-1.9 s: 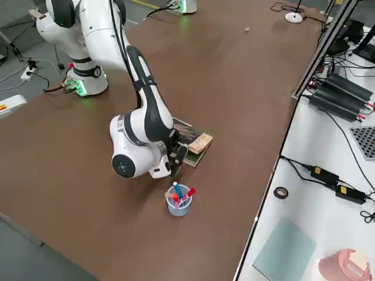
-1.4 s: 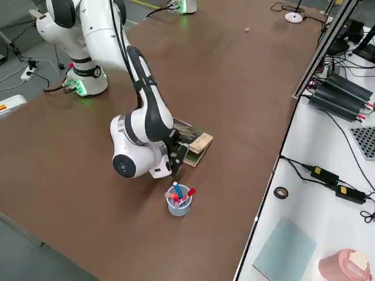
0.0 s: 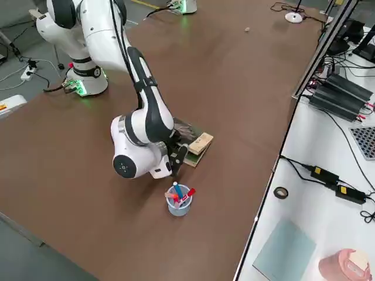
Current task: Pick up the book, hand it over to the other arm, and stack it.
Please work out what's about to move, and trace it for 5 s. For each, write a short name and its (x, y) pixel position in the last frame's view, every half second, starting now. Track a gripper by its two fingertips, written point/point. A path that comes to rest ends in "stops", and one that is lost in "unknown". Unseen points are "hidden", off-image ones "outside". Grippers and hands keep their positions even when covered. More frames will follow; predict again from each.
robot's right gripper: (177, 142)/(180, 137) (176, 146)/(181, 134) (175, 148)/(181, 134) (172, 153)/(180, 135) (170, 155)/(178, 137) (169, 151)/(177, 132) (169, 143)/(178, 124) (172, 135)/(184, 115) (180, 131)/(191, 111) (188, 114)/(199, 97) (200, 90)/(211, 75)

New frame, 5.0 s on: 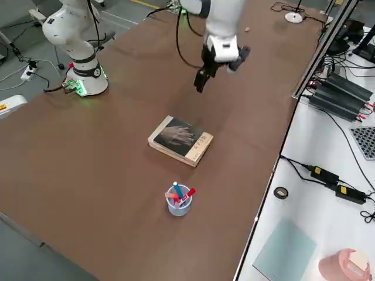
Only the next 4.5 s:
robot's right gripper: (200, 90)/(211, 75) (203, 63)/(215, 50) (195, 49)/(207, 36) (187, 43)/(201, 31) (190, 36)/(203, 24) (188, 33)/(202, 22) (187, 32)/(200, 21) (188, 36)/(201, 25) (190, 38)/(202, 27) (190, 38)/(202, 28)

